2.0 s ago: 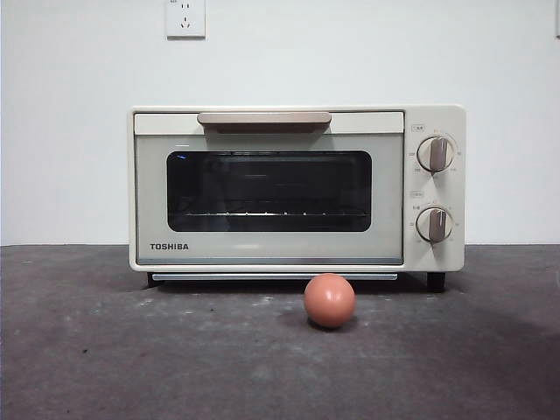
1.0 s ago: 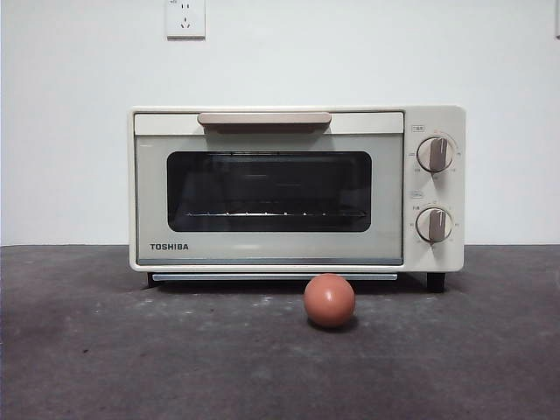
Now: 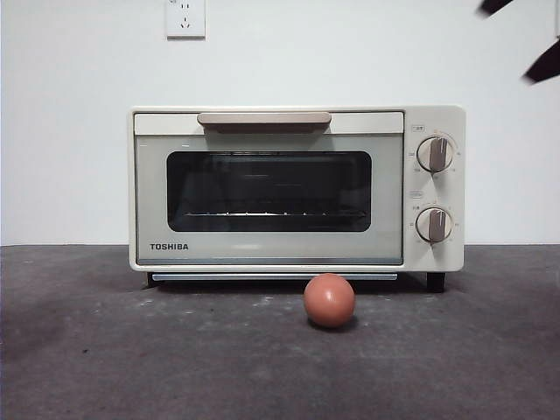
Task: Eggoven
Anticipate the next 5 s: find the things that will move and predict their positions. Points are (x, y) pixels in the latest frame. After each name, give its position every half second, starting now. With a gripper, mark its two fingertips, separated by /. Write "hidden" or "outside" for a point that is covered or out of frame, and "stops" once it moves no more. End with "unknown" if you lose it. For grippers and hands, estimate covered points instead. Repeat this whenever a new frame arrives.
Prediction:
brown egg: (330, 300) (330, 300) (330, 300) (332, 280) (342, 190) (412, 64) (485, 16) (498, 7) (499, 6) (498, 6) (464, 23)
oven door with glass window: (269, 188) (269, 188) (269, 188) (269, 188) (269, 188) (269, 188) (269, 188) (269, 188) (269, 188) (266, 203) (262, 271)
left gripper: outside outside outside outside (36, 42)/(43, 32) (126, 60)/(132, 52) (206, 85)/(211, 78) (236, 115)/(242, 110) (254, 116)/(259, 111) (304, 161)/(311, 154) (257, 61)/(265, 53)
right gripper: (480, 13)/(525, 80) (333, 191)/(393, 218) (299, 281)/(361, 294) (300, 288)/(357, 298) (309, 193)/(367, 205) (374, 69)/(426, 93) (444, 26)/(499, 50) (456, 18)/(512, 43) (457, 17)/(512, 42) (456, 17)/(511, 42) (426, 31)/(478, 55)

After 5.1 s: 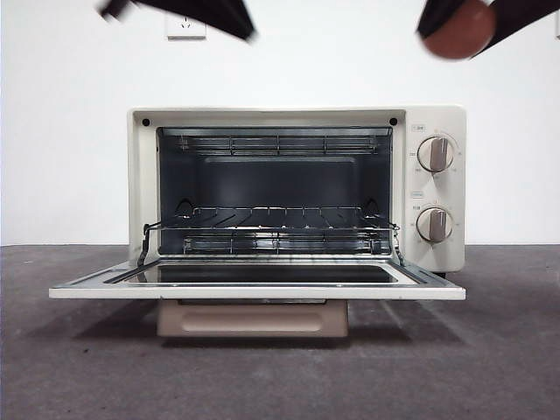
brown egg: (458, 26) (365, 142) (345, 188) (340, 204) (341, 206) (341, 206) (341, 206) (341, 206) (342, 205) (340, 190) (333, 195)
oven door with glass window: (262, 285) (262, 285) (262, 285) (262, 285) (262, 285) (262, 285) (262, 285) (262, 285) (263, 284) (266, 216) (268, 190)
left gripper: (248, 40)/(255, 32) (89, 15)/(96, 6) (31, 52)/(42, 42) (24, 51)/(36, 41) (24, 51)/(37, 40) (32, 108)/(42, 99) (43, 193)/(51, 185) (85, 299)/(92, 292) (105, 315)/(111, 306) (130, 251)/(135, 244) (145, 192)/(147, 186)
right gripper: (420, 34)/(471, 58) (335, 148)/(384, 159) (319, 194)/(363, 201) (315, 210)/(359, 214) (312, 213)/(360, 220) (362, 133)/(403, 140) (437, 15)/(467, 18) outside outside outside outside

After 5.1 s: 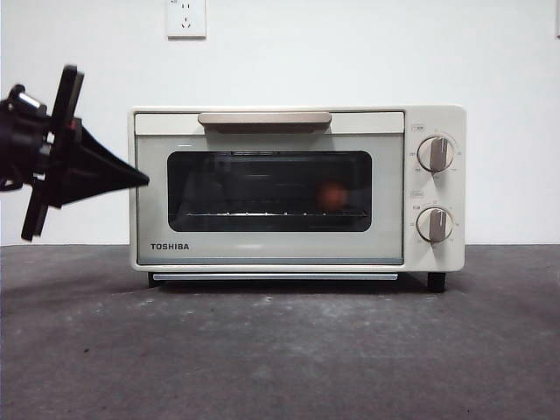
left gripper: (146, 185)/(149, 179) (128, 119)/(132, 112) (54, 73)/(59, 64) (2, 39)/(6, 31) outside outside outside outside outside outside outside

